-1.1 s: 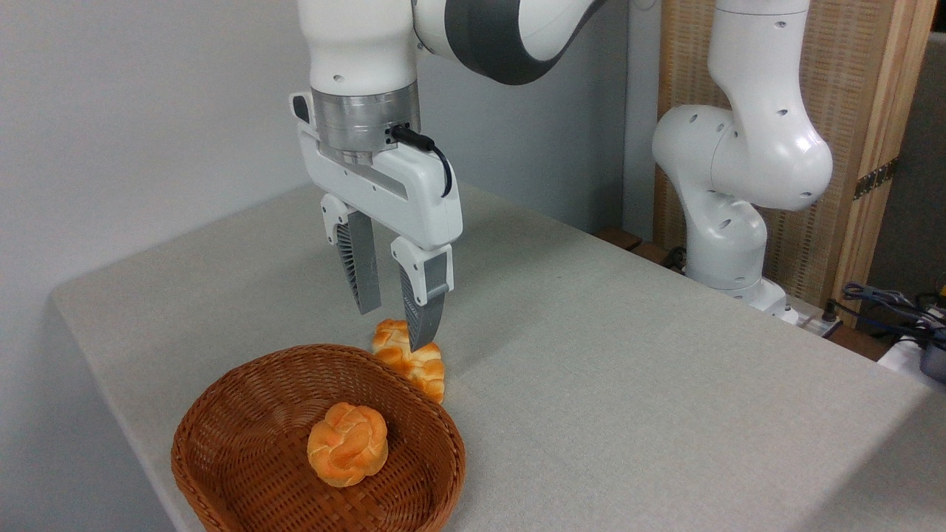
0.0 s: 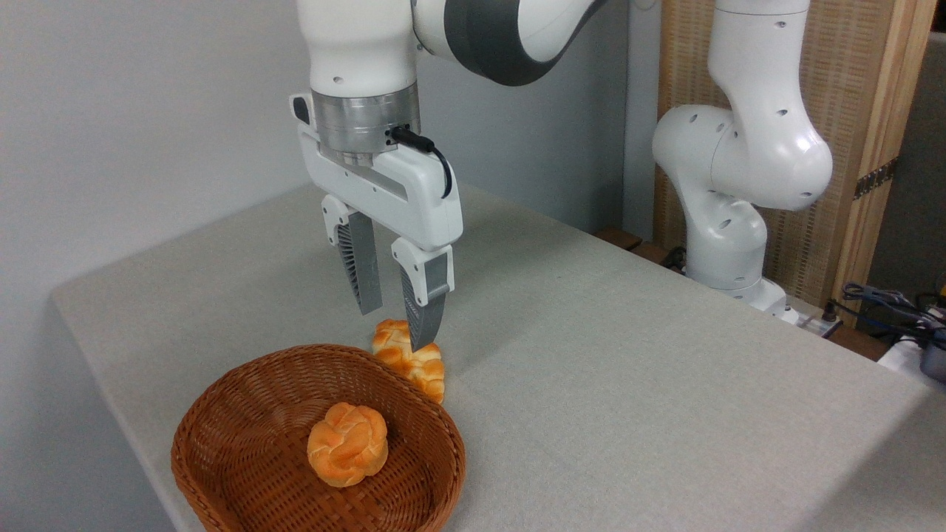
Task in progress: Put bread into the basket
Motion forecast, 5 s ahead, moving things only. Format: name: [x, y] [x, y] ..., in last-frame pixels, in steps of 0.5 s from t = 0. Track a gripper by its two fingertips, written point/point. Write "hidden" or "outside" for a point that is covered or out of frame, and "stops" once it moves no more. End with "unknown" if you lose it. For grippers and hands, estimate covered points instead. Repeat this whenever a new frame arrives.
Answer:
croissant: [409, 361] [409, 361] [409, 361] [409, 361] [410, 361] [410, 360] [410, 359] [409, 359] [409, 337] [365, 328] [276, 412]
robot gripper: [368, 312]/[420, 349] [378, 315]/[431, 349] [384, 315]/[438, 341] [381, 328]/[433, 356] [384, 341]/[435, 370] [387, 348]/[431, 375] [390, 350]/[425, 372] [393, 350]/[420, 368] [395, 328]/[417, 344] [352, 315]/[378, 334] [294, 377]/[320, 394]

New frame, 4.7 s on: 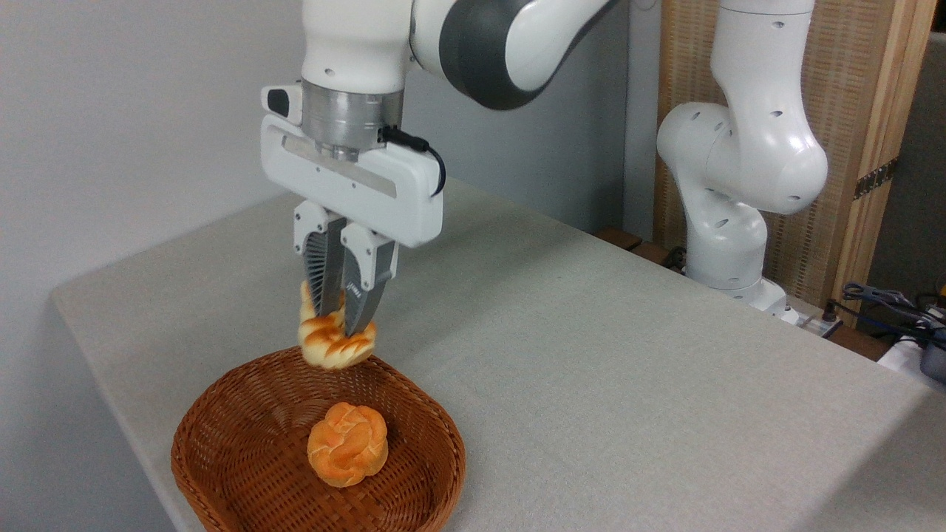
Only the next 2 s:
croissant: [336, 331] [236, 465] stops
robot gripper: [324, 316]/[352, 337] [275, 417]/[299, 432] [304, 379]/[336, 403] [333, 342]/[372, 374] [362, 304]/[409, 346]

